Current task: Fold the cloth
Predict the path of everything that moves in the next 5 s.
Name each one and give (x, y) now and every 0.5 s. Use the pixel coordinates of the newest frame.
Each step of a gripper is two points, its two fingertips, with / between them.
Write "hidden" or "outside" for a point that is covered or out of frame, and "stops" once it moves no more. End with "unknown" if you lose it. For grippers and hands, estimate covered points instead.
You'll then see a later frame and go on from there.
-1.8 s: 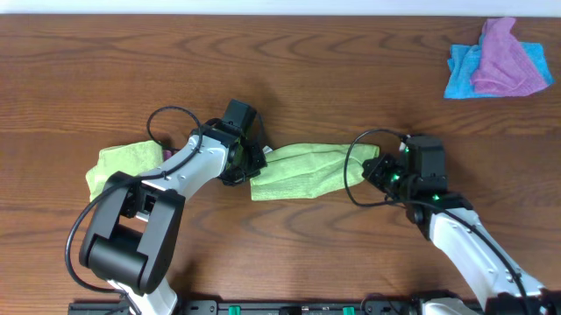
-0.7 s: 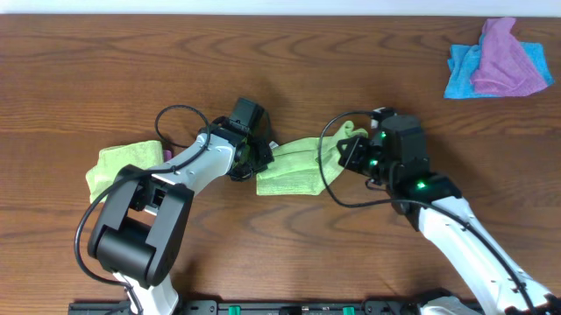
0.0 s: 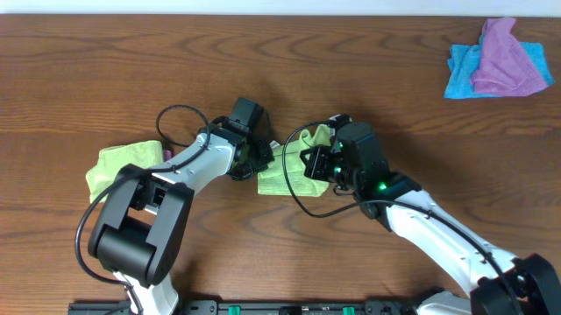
green cloth with white tag: (296, 165) (291, 166) (284, 167) (281, 169) (277, 173) stops
robot's left gripper: (264, 166)/(265, 165) (257, 162)/(258, 162) (241, 151)/(242, 151) (223, 144)/(224, 143) (216, 140)/(217, 140) (215, 137)/(215, 137) (204, 140)/(205, 140) (195, 148)/(196, 147) (191, 162)/(192, 161) (189, 195)/(189, 195) (210, 203)/(212, 194)
robot's right gripper: (302, 155)/(302, 155) (295, 156)/(295, 156) (275, 160)/(275, 160) (259, 171)/(259, 171) (241, 190)/(257, 189) (232, 176)/(266, 171) (327, 157)/(370, 151) (389, 207)/(436, 209) (419, 206)/(466, 221) (424, 206)/(471, 222) (424, 206)/(471, 223)

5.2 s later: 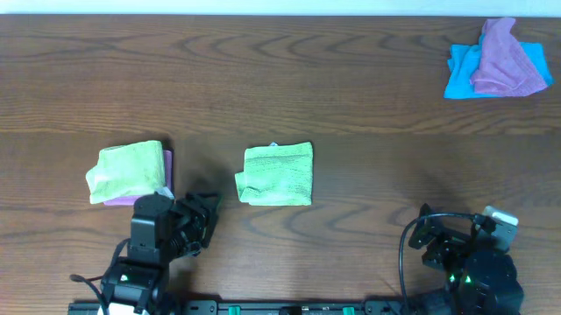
green cloth with white tag: (276, 175) (276, 175) (276, 175) (278, 174) (280, 173) (281, 171) (280, 172) (282, 174) (256, 174) (216, 156) (174, 139)
robot's left gripper: (217, 215)/(221, 193) (230, 215)/(235, 181) (247, 213)/(254, 179) (251, 207)/(257, 174) (259, 198)/(264, 166) (260, 194)/(264, 175) (262, 187)/(262, 186) (264, 186)/(264, 186) (243, 184)/(243, 184) (205, 151)/(205, 151) (159, 141)/(159, 140)

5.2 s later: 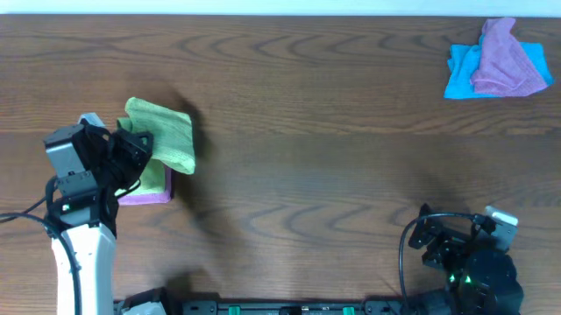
green cloth with white tag: (159, 136) (145, 125) (132, 131) (127, 142) (123, 152) (120, 158) stops
robot's left gripper: (148, 136)/(149, 135) (139, 122)/(139, 121) (122, 128)/(123, 128) (118, 141)/(118, 140) (111, 160)/(111, 160) (101, 172)/(102, 171) (93, 183)/(101, 168) (87, 186)/(103, 157) (104, 139)/(127, 112) (139, 130)/(178, 111) (122, 119)/(170, 110)

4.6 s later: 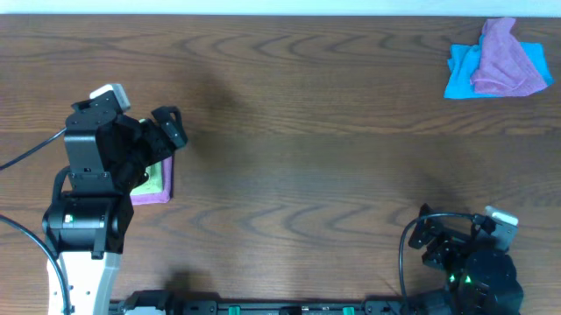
robot's left gripper: (136, 130)/(175, 110) (119, 121)/(169, 114) (127, 173)/(176, 171) (139, 204)/(184, 203) (147, 219)/(190, 220) stops
robot's right gripper: (424, 206)/(471, 223) (425, 206)/(471, 223) (424, 206)/(471, 223) (424, 206)/(471, 223) (424, 206)/(471, 223) (424, 206)/(471, 223) (425, 206)/(472, 223) (408, 219)/(456, 226) (390, 223)/(434, 223) stops

